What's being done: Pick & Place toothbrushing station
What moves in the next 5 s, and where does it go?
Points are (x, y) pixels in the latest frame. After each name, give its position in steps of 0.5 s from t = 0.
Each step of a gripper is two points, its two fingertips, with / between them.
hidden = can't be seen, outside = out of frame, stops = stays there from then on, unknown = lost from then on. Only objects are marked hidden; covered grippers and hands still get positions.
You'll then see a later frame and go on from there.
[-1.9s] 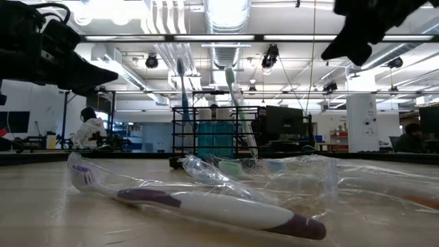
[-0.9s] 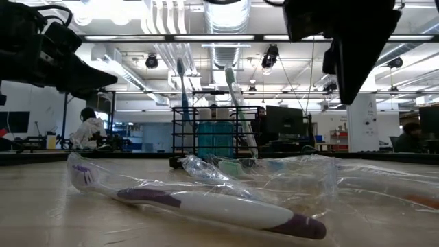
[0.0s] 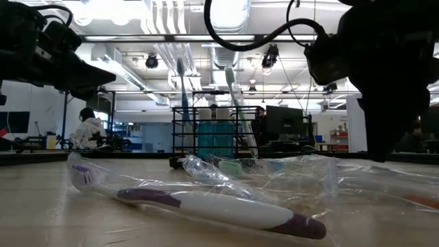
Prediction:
wrapped grey toothbrush: (381, 169) (381, 169) (382, 169) (376, 156) (348, 91) (328, 13) (356, 17) (368, 35) (367, 42) (363, 28) (354, 10)
robot's right gripper: (374, 156)/(377, 163) (360, 178)/(364, 180) (346, 196)/(346, 188) (346, 185)/(346, 184) (300, 82)/(300, 82) outside outside (369, 1)/(368, 2) (368, 9)/(368, 10) (367, 10)/(367, 11) outside

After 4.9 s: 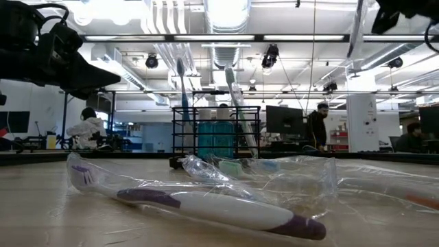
wrapped grey toothbrush: (359, 14) hidden hidden (239, 24) (244, 58) (236, 90) (238, 104) (239, 107) stops
robot's left gripper: (116, 83)/(116, 83) (117, 78)/(117, 78) (117, 77)/(117, 77) stops
robot's right gripper: outside outside outside outside (237, 33)/(237, 34) (229, 68)/(229, 68) (229, 83)/(229, 83) (230, 85)/(230, 86) (231, 74)/(232, 79) (251, 34)/(251, 43) outside

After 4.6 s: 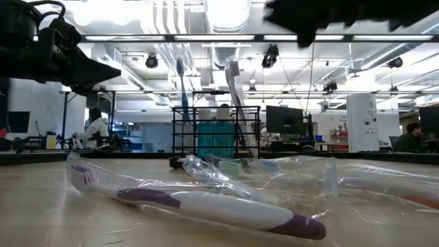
robot's left gripper: (117, 76)/(117, 76) (118, 73)/(118, 73) (118, 68)/(118, 67) (114, 39)/(114, 39) (114, 37)/(113, 37) (115, 64)/(115, 64) (115, 67)/(115, 67) (114, 72)/(114, 72) (111, 71)/(111, 70) stops
robot's right gripper: (264, 8)/(262, 19) (312, 4)/(311, 5) (318, 38)/(318, 38) (322, 60)/(322, 60) (320, 68)/(320, 68) (285, 57)/(285, 57) (272, 80)/(272, 80) (257, 105)/(256, 106) (263, 180)/(263, 181) (246, 108)/(251, 117) (284, 150)/(288, 151)

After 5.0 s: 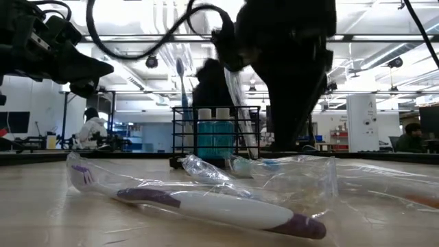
wrapped green toothbrush: (316, 172) (314, 173) (318, 174) (318, 173) (316, 173) (316, 173) (318, 173) (320, 174) (306, 160) (271, 111) (264, 43)
wrapped white and blue toothbrush: (223, 182) (223, 182) (223, 182) (223, 182) (223, 182) (223, 182) (223, 182) (223, 182) (215, 181) (203, 180) (203, 180)
robot's right gripper: (282, 148)/(287, 149) (281, 165)/(285, 164) (303, 173)/(294, 169) (302, 174)/(293, 167) (283, 152)/(278, 149) (300, 187)/(292, 178) (299, 178)/(291, 173) (306, 194)/(299, 188) (292, 187)/(291, 187) (253, 118)/(252, 118) outside/(217, 1)

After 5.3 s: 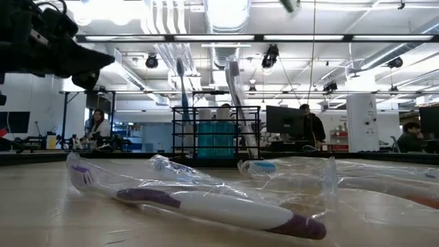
wrapped green toothbrush: (284, 2) (298, 6) (290, 19) (257, 19) (227, 7) (218, 4) (214, 3) (215, 3) (214, 4) (212, 5) (208, 4)
robot's left gripper: (111, 63)/(110, 63) (111, 26)/(111, 26) (118, 34)/(117, 32) (152, 24)/(145, 12) (182, 11)/outside (203, 9)/outside (216, 7)/outside outside outside outside outside

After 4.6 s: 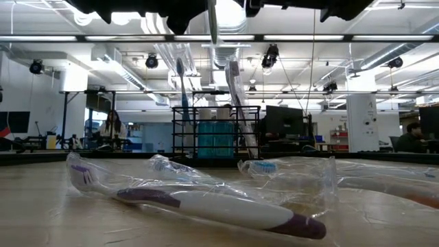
wrapped green toothbrush: (212, 5) (207, 4) (202, 3) (162, 2) (107, 2) (99, 17) (95, 27) (97, 33) (108, 22) (144, 29) (166, 43)
robot's left gripper: outside outside outside outside outside (106, 10)/(105, 9) (103, 21)/(102, 20) (105, 28)/(103, 27) (113, 9)/(112, 8) (154, 29)/(153, 28) (180, 38)/(179, 37)
robot's right gripper: outside outside outside outside outside (330, 32)/(330, 32) (329, 43)/(329, 44) stops

